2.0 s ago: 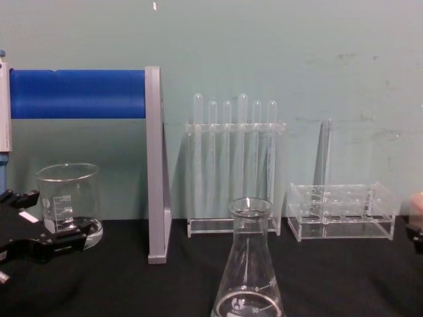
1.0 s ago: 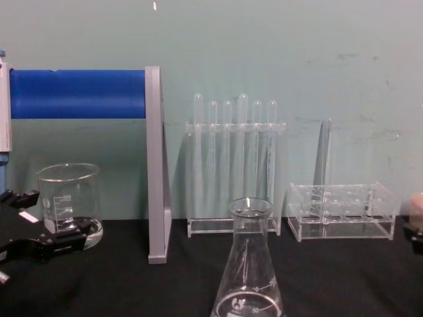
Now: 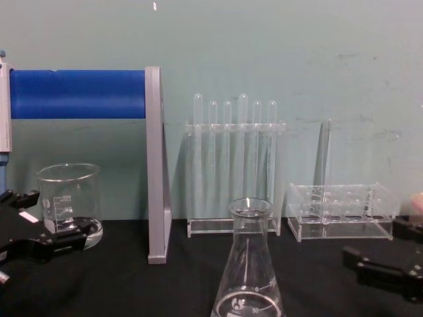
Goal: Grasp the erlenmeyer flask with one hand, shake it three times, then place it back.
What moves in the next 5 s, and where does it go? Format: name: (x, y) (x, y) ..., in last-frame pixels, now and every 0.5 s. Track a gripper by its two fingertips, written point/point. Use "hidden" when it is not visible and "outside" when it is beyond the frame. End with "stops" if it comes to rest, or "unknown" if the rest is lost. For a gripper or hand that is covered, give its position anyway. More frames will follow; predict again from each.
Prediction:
robot's right gripper: (348, 252)/(395, 224) (301, 247)/(347, 220) (272, 246)/(316, 220) (251, 248)/(295, 222) (233, 242)/(276, 216) (222, 231)/(266, 207) (217, 227)/(261, 203) (215, 233)/(259, 209) (214, 235)/(259, 210) (218, 231)/(253, 212) (227, 226)/(247, 215)

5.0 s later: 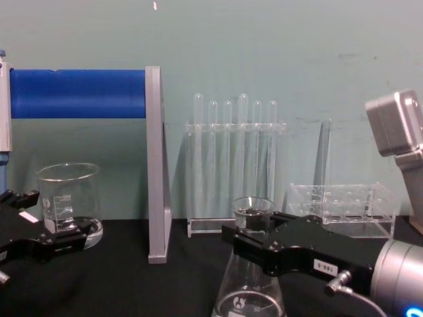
glass erlenmeyer flask: (251, 275) (258, 250) (266, 225) (274, 200) (270, 205) (232, 221) (184, 240) (170, 249) (209, 228) (262, 204) (319, 186)
robot's right gripper: (227, 226)/(247, 215) (229, 219)/(249, 208) (244, 162)/(266, 153) (253, 139)/(275, 131) (252, 143)/(274, 134) (214, 154)/(237, 144) (154, 169)/(180, 156) (127, 181)/(155, 166) (177, 162)/(201, 151) (240, 143)/(262, 135) (302, 130)/(324, 123)

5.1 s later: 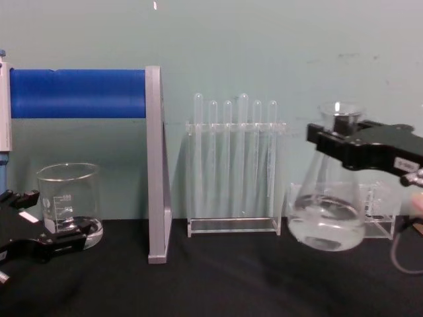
glass erlenmeyer flask: (330, 183) (364, 182) (308, 195) (255, 213) (206, 239) (234, 222) (309, 194) (327, 189) (303, 196) (279, 204) (225, 224)
robot's right gripper: (312, 128)/(334, 122) (347, 128)/(370, 122) (304, 133)/(326, 126) (223, 150)/(246, 140) (170, 174)/(195, 160) (198, 162)/(222, 150) (292, 132)/(314, 124) (361, 125)/(384, 118) (344, 128)/(366, 121) (260, 144)/(282, 136) (200, 160)/(224, 150)

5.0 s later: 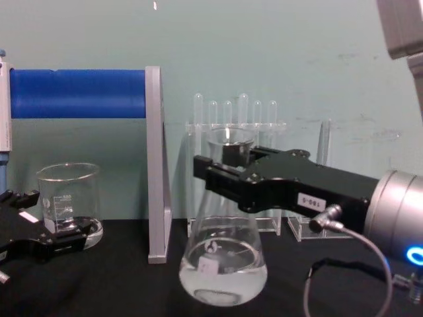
glass erlenmeyer flask: (225, 224) (221, 227) (283, 211) (345, 194) (377, 188) (345, 192) (315, 198) (295, 203) (292, 228) (290, 249) (291, 263)
robot's right gripper: (200, 160)/(224, 150) (191, 165)/(215, 154) (262, 143)/(285, 135) (334, 134)/(356, 127) (362, 134)/(385, 128) (327, 137)/(349, 131) (285, 141)/(307, 134) (275, 146)/(297, 139) (268, 173)/(290, 165) (268, 194)/(289, 185) (269, 207)/(290, 198)

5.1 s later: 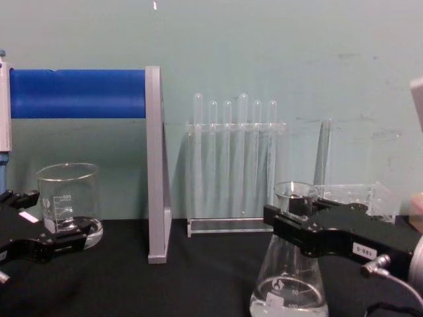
glass erlenmeyer flask: (291, 265) (290, 268) (289, 271) (288, 274) stops
robot's right gripper: (269, 209)/(290, 200) (267, 219)/(288, 210) (266, 224)/(287, 215) (266, 224)/(287, 215) (257, 229)/(295, 213) (253, 231)/(300, 211) (273, 249)/(317, 224) (318, 263)/(359, 233) (367, 225)/(413, 202) (392, 188)/outside (380, 210)/outside

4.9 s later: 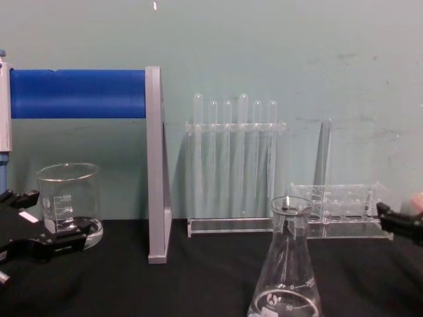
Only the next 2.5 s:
robot's right gripper: (383, 206)/outside (374, 221)/outside stops

